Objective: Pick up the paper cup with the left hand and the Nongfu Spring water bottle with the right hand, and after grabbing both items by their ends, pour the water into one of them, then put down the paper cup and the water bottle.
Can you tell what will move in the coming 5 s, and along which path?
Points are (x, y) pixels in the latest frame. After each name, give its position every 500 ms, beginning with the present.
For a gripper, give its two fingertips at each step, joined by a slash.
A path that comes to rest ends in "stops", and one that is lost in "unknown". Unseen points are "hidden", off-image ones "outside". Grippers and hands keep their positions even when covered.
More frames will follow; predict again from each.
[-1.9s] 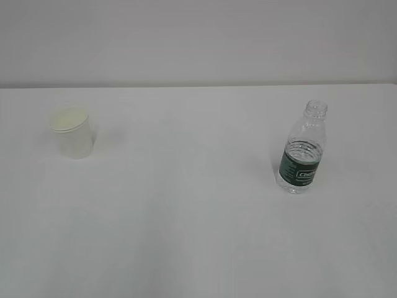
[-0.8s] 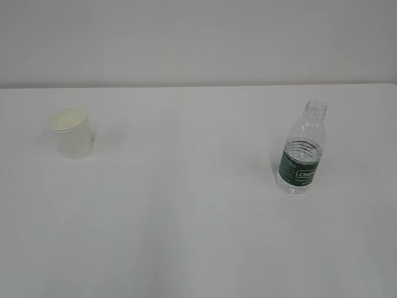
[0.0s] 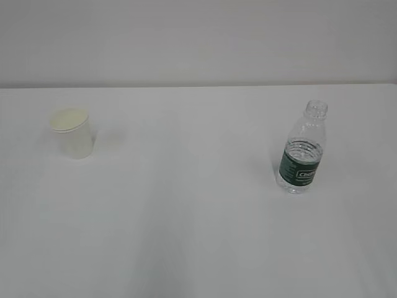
robot's left gripper: outside outside outside outside outside outside/(7, 109) (6, 124)/(35, 123) (39, 133)/(64, 135) (47, 162)/(70, 164) (51, 170)/(74, 173) (53, 170)/(75, 173)
robot's right gripper: outside outside outside outside outside outside outside (348, 156)/(385, 147) (332, 180)/(367, 173) (325, 187)/(359, 180) (301, 189)/(335, 182)

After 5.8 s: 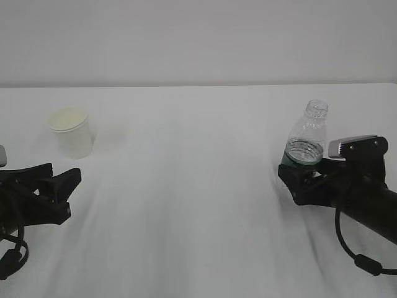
clear water bottle with green label: (303, 150) (303, 150) (303, 150) (303, 148) (310, 147) (323, 144) (332, 141) stops
robot's left gripper: (53, 170)/(75, 173) (53, 169)/(75, 172) (53, 169)/(75, 172) (53, 169)/(75, 172) (53, 169)/(75, 172) (35, 168)/(59, 168) (35, 168)/(75, 168) (46, 151)/(83, 147) (54, 153)/(88, 151) (63, 148)/(96, 146) (55, 145)/(88, 141)
robot's right gripper: (281, 170)/(311, 163) (276, 162)/(305, 156) (276, 159)/(304, 153) (279, 159)/(298, 155) (281, 165)/(299, 160) (297, 157)/(318, 149) (302, 153)/(323, 145) stops

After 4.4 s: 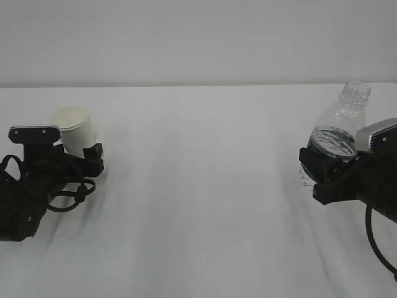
white paper cup: (74, 132) (74, 131) (71, 131) (72, 130) (73, 130) (89, 128) (114, 133) (162, 151) (215, 165) (232, 175) (242, 184)
clear water bottle with green label: (333, 140) (333, 142) (333, 142) (333, 142) (333, 142) (335, 143) (346, 144) (361, 146) (369, 154) (368, 160) (365, 166)
robot's left gripper: (63, 150)/(96, 147) (56, 144)/(88, 140) (61, 141)/(92, 139) (63, 134)/(93, 131) (66, 134)/(89, 132) (78, 133)/(100, 134) (116, 132)/(133, 137) (170, 159)/(182, 170) (223, 165)/(236, 183) (231, 168)/(243, 187) (243, 187)/(255, 208)
robot's right gripper: (302, 154)/(323, 145) (302, 155)/(323, 147) (303, 155)/(324, 147) (303, 155)/(324, 147) (303, 155)/(324, 147) (303, 156)/(324, 148) (309, 156)/(331, 148) (320, 161)/(343, 154) (327, 168)/(351, 159) (337, 167)/(363, 155) (334, 180)/(357, 164)

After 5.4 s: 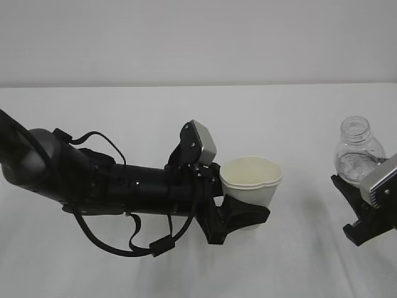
white paper cup: (249, 191) (258, 186) (266, 193) (272, 193) (271, 188) (273, 177) (272, 176) (272, 176) (273, 176) (276, 178) (276, 179)
clear water bottle with green label: (363, 170) (370, 175) (383, 160) (380, 132) (371, 114) (357, 120) (353, 125) (351, 129) (351, 132) (353, 133) (353, 129)
robot's left gripper: (249, 187)/(262, 206) (258, 182)/(270, 202) (265, 187)/(276, 208) (269, 188)/(281, 210) (267, 183)/(279, 204) (268, 172)/(280, 192) (266, 170)/(279, 191) (266, 171)/(279, 191) (266, 171)/(279, 192) (269, 174)/(282, 195) (269, 174)/(282, 195)
robot's right gripper: (335, 179)/(358, 161) (342, 185)/(365, 168) (356, 174)/(382, 160) (352, 145)/(379, 133) (342, 130)/(368, 120) (333, 140)/(357, 127) (333, 145)/(354, 129) (334, 149)/(353, 129) (336, 150)/(351, 128) (343, 145)/(356, 121) (346, 140)/(356, 114)

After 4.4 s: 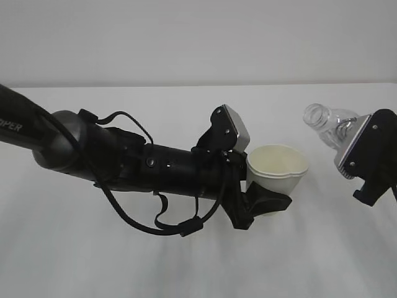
clear water bottle with green label: (353, 134) (353, 130) (353, 127) (351, 125) (350, 123) (349, 122) (349, 120) stops
robot's right gripper: (342, 149)/(356, 125) (345, 140)/(356, 114) (346, 134)/(356, 109) (346, 131)/(354, 105) (346, 128)/(352, 102) (346, 126)/(352, 101) (347, 125)/(352, 100) (347, 121)/(352, 95) stops

